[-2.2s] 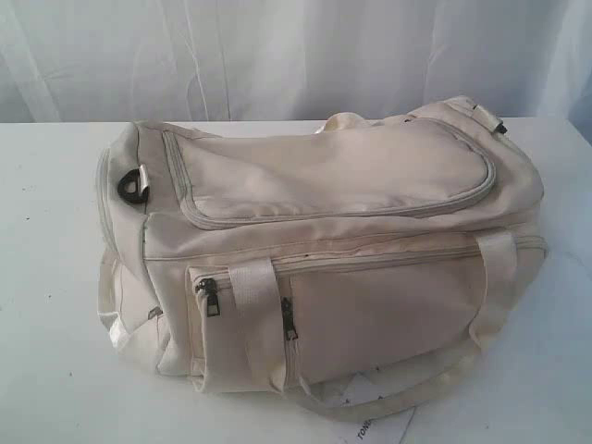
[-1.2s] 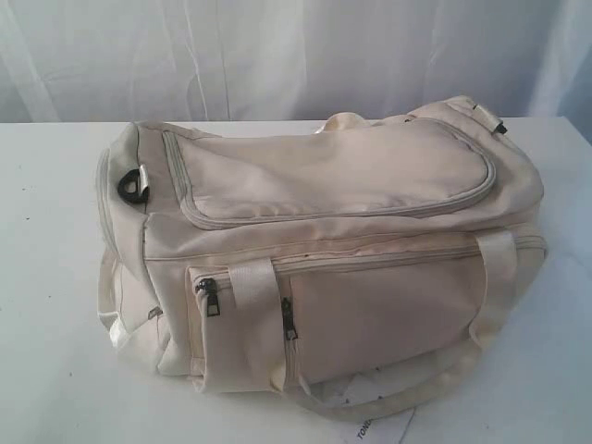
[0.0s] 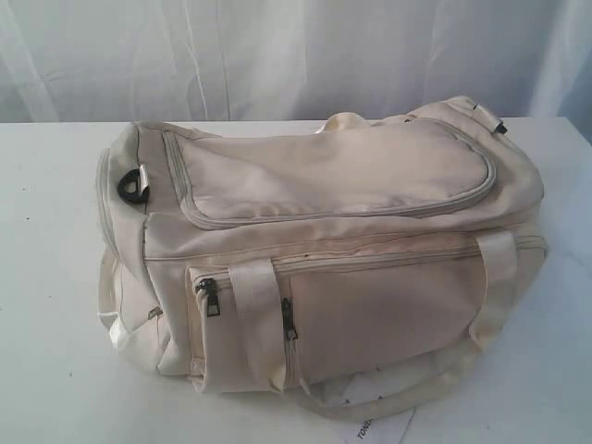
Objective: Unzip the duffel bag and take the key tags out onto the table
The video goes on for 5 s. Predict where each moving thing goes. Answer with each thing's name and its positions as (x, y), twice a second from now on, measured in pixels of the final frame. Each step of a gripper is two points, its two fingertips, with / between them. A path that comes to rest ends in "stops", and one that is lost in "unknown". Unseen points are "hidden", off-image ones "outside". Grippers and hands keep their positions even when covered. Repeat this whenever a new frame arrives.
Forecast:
cream duffel bag: (316, 252) (316, 252) (316, 252) (316, 252) (317, 252) (312, 258) (303, 269) (286, 287) (278, 299) stops
robot's left gripper: outside outside/(27, 99) (59, 195)/(84, 173) (78, 211)/(104, 180) (119, 226)/(147, 198) (131, 212)/(137, 207) (89, 212)/(97, 209) (19, 180)/(29, 177) outside/(19, 149) (55, 93)/(80, 49) (250, 117)/(284, 83)
robot's right gripper: outside outside (537, 143)/(537, 143) (537, 126)/(537, 126) (502, 109)/(555, 112) (462, 164)/(526, 165) (509, 193)/(514, 192) (509, 247)/(514, 247) (512, 240)/(517, 240) (465, 164)/(539, 174) (406, 164)/(467, 168)

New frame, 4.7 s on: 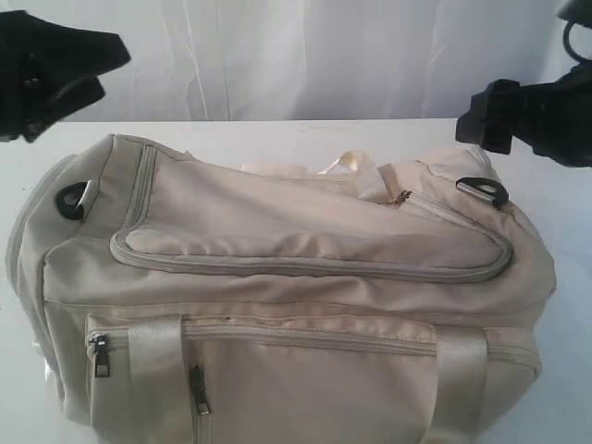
robot's left gripper: (109, 91)/(130, 43) (302, 127)/(341, 97) (369, 138)/(412, 116) (364, 165)/(408, 176) (339, 142)/(377, 169) (328, 134)/(365, 160) (352, 148)/(389, 173) (368, 151)/(404, 180) (385, 173)/(416, 201) (400, 189)/(404, 193) (402, 135)/(407, 138)
robot's right gripper: (458, 134)/(531, 146) (401, 183)/(454, 184) (437, 181)/(442, 180) (445, 135)/(450, 134) (446, 134)/(451, 133) (446, 134)/(452, 133) (446, 134)/(452, 133) (446, 135)/(452, 134) (446, 139)/(452, 138) (446, 138)/(452, 137) (446, 133)/(452, 132)

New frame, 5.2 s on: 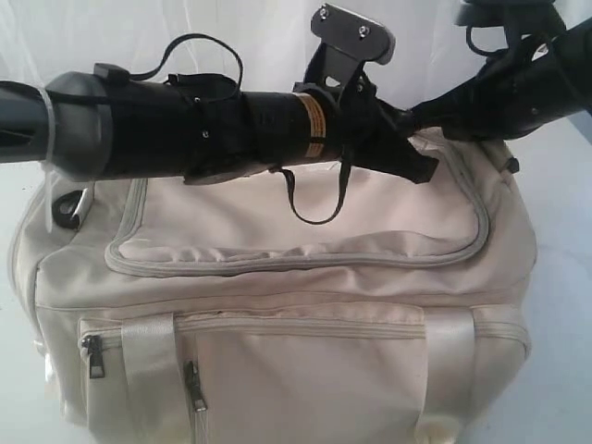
robot's left gripper: (411, 123)/(417, 125) (449, 143)/(455, 144) (459, 151)/(465, 154) (488, 164)/(493, 167) (513, 178)/(518, 181) (534, 248)/(539, 252) (518, 312)/(522, 315) (516, 318)/(521, 322) (515, 320)/(520, 324) (517, 318)/(521, 322) (516, 312)/(521, 315)
robot's right gripper: (445, 131)/(451, 130) (441, 131)/(447, 131) (424, 114)/(457, 112) (409, 117)/(461, 113) (423, 132)/(449, 129) (436, 128)/(437, 128) (447, 110)/(447, 110) (452, 225)/(514, 208) (456, 255)/(520, 241) (476, 276)/(530, 266) (494, 250)/(497, 249)

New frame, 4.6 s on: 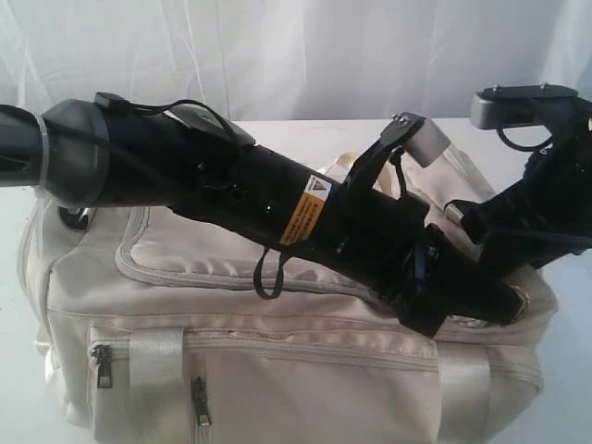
cream duffel bag: (284, 300) (278, 296) (280, 292) (287, 286) (291, 288) (294, 293) stops
robot's left gripper: (519, 314)/(523, 318) (514, 313)/(519, 316) (509, 277)/(514, 279) (500, 256)/(505, 258) (503, 259)/(509, 261) (513, 293)/(518, 296) (511, 290)/(517, 294) (507, 284)/(513, 289) (483, 255)/(520, 286) (411, 161)/(438, 199) (455, 173)/(473, 229)
robot's right gripper: (483, 271)/(519, 265) (492, 236)/(495, 235) (492, 207)/(496, 207) (523, 183)/(527, 183) (530, 169)/(539, 168) (520, 158)/(566, 127) (545, 218)/(582, 166) (532, 334)/(558, 278) (526, 313)/(558, 242) (528, 317)/(564, 257) (513, 204)/(577, 168)

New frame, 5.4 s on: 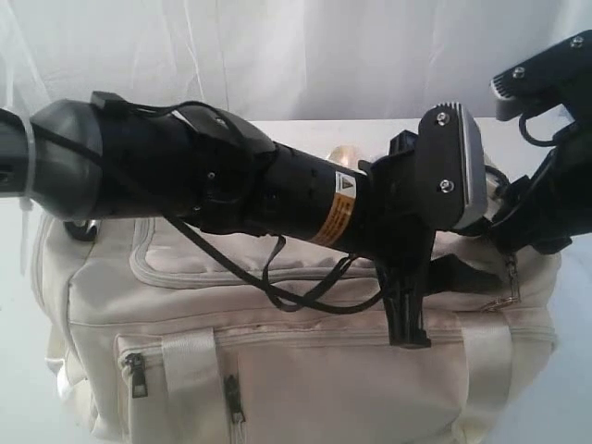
cream duffel bag: (294, 293) (294, 293) (294, 293) (294, 293) (293, 291) (290, 289) (285, 286) (282, 287) (279, 288) (274, 289) (271, 289)
robot's left gripper: (488, 224)/(502, 285) (487, 245)/(493, 270) (484, 250)/(486, 255) (492, 259)/(494, 265) (491, 234)/(493, 240) (474, 201)/(476, 207) (470, 188)/(473, 193) (470, 177)/(474, 182) (400, 130)/(434, 163) (232, 65)/(256, 61) (36, 88)/(54, 63)
robot's right gripper: (502, 227)/(561, 192) (522, 225)/(583, 190) (536, 237)/outside (554, 221)/(571, 210) outside (573, 241)/outside (527, 219)/(519, 145) (517, 231)/(513, 205) (510, 207)/(511, 205) (509, 200)/(509, 198) (499, 192)/(499, 190)

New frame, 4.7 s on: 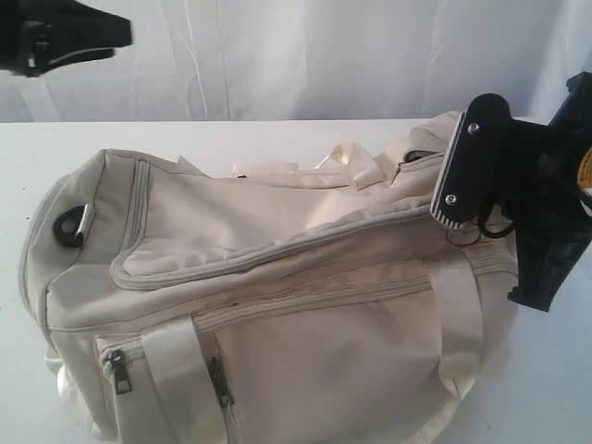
cream duffel bag: (272, 289) (270, 289) (268, 289) (268, 289) (268, 289) (243, 286) (125, 279) (87, 275) (87, 272) stops
robot's left gripper: (122, 56)/(140, 35) (47, 135)/(65, 111) (52, 171)/(71, 145) (56, 187)/(75, 163) (62, 234)/(77, 222) (37, 217)/(42, 215) outside outside (2, 86)/(25, 72) (175, 204)/(191, 205) (187, 281)/(215, 308)
robot's right gripper: (502, 195)/(503, 193) (495, 190)/(496, 188) (494, 189)/(495, 187) (494, 189)/(494, 187) (493, 188)/(494, 187) (477, 203)/(477, 202) (340, 253)/(340, 251) (304, 255)/(305, 254) (301, 239)/(302, 237) (301, 229)/(302, 228) (301, 225)/(302, 224)

